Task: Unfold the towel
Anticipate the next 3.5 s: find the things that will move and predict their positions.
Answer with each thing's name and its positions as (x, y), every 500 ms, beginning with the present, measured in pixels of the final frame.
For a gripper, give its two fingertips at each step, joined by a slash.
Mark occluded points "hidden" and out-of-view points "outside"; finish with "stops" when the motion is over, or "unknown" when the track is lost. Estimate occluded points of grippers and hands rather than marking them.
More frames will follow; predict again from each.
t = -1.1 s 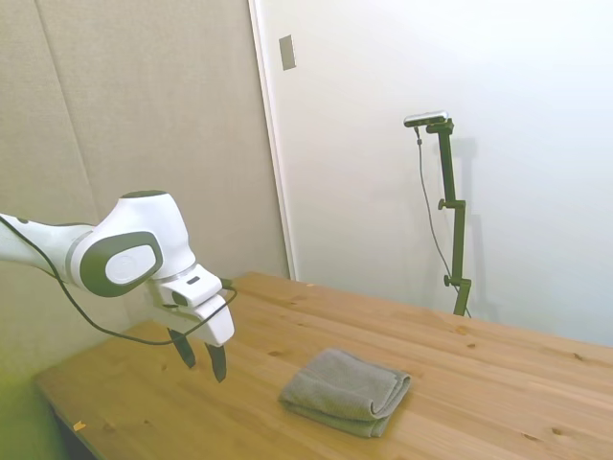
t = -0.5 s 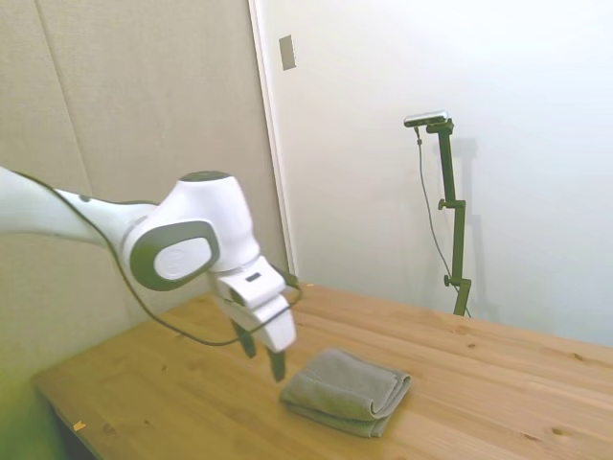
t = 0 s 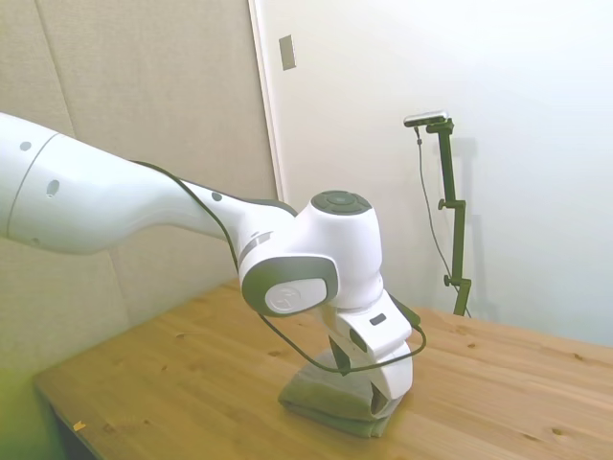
gray towel: (346, 393) (346, 393) (346, 393) (344, 392) (340, 388) (329, 375) (316, 375) (306, 380)
gripper: (377, 409)/(348, 374) (375, 424)/(346, 386) (377, 421)/(353, 390) (370, 414)/(360, 400) (353, 379)/(351, 377) (283, 304)/(283, 304) (248, 299)/(248, 299) (251, 298)/(243, 295)

